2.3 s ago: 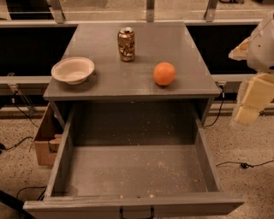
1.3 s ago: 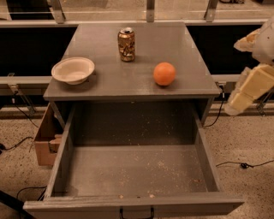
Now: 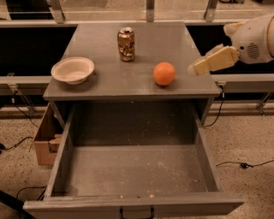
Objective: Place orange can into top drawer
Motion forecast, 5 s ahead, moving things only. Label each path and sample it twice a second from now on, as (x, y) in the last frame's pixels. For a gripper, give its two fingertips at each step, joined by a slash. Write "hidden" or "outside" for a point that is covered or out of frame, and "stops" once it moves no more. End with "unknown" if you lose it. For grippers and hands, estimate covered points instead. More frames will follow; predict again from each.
robot gripper with yellow fingers: (190, 71)/(225, 28) (182, 62)/(218, 24) (161, 41)/(198, 9) (144, 30)/(178, 3) (125, 32)/(158, 6) (118, 36)/(148, 12) (115, 38)/(143, 17) (117, 39)/(142, 21) (116, 41)/(134, 27) (115, 41)/(126, 30) (115, 38)/(126, 27)

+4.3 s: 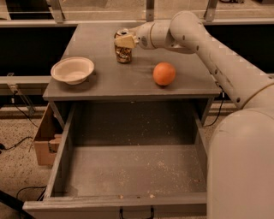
orange soda can: (123, 46) (123, 43) (137, 27) (164, 17) (191, 37) (209, 71) (200, 90) (190, 101) (184, 111) (175, 126) (164, 137)
robot gripper with yellow fingers: (115, 42)/(126, 31) (115, 39)/(126, 28) (129, 23)/(140, 10) (155, 8)/(168, 2) (181, 31)/(195, 19) (200, 69)/(213, 49) (193, 89)/(204, 71) (184, 100)/(195, 82) (177, 111)/(188, 93) (169, 128)/(178, 109) (158, 139)/(167, 120)

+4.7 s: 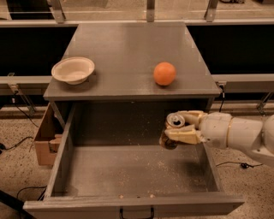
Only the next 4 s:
orange soda can: (172, 131) (161, 140) (149, 149) (141, 154) (140, 152) stops
robot gripper with yellow fingers: (166, 133)/(175, 114) (154, 142)/(163, 123) (143, 152)/(151, 132) (134, 158)/(142, 137) (134, 156)/(141, 136) (133, 165)/(146, 129) (137, 168)/(150, 121) (143, 169)/(153, 113) (161, 160)/(166, 97)

